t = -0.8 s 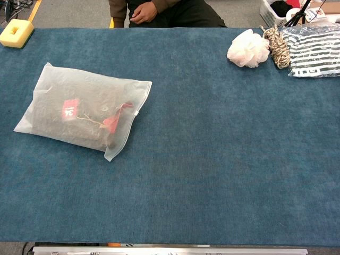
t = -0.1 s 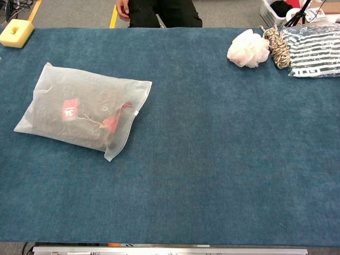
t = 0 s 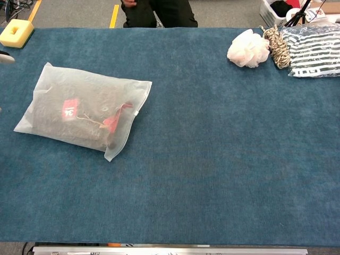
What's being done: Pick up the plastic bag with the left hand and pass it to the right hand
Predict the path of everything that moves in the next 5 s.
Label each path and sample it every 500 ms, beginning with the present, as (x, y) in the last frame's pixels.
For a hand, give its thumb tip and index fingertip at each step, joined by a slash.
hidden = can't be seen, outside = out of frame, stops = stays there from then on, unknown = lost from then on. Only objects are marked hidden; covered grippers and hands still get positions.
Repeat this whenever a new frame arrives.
translucent plastic bag with clothing: (84, 108) (84, 108) (85, 109) (87, 108) (85, 105) (68, 98) (67, 96) (77, 89) (88, 83) stops
left robot hand: (1, 110)/(14, 61) (34, 127)/(59, 83) (52, 127)/(76, 88) (60, 121)/(72, 87) (66, 114)/(66, 87) (60, 106)/(55, 88) (60, 95)/(51, 76) (68, 87)/(57, 64) (81, 75)/(67, 51) (85, 70)/(69, 46) (86, 70)/(71, 46)
right robot hand: outside outside outside outside outside outside outside outside (249, 89)/(225, 7) (195, 93)/(160, 18) (167, 91)/(131, 30)

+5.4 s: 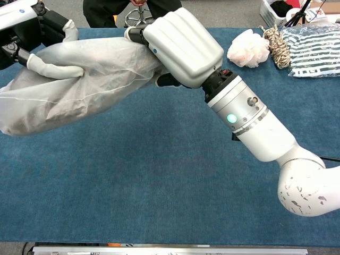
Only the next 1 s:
translucent plastic bag with clothing: (86, 84) (105, 75) (149, 67)
left robot hand: (83, 72)/(71, 48) (57, 63)/(75, 38) (37, 61)/(51, 20)
right robot hand: (150, 74)/(128, 43) (166, 73)/(149, 44) (209, 61)/(193, 25)

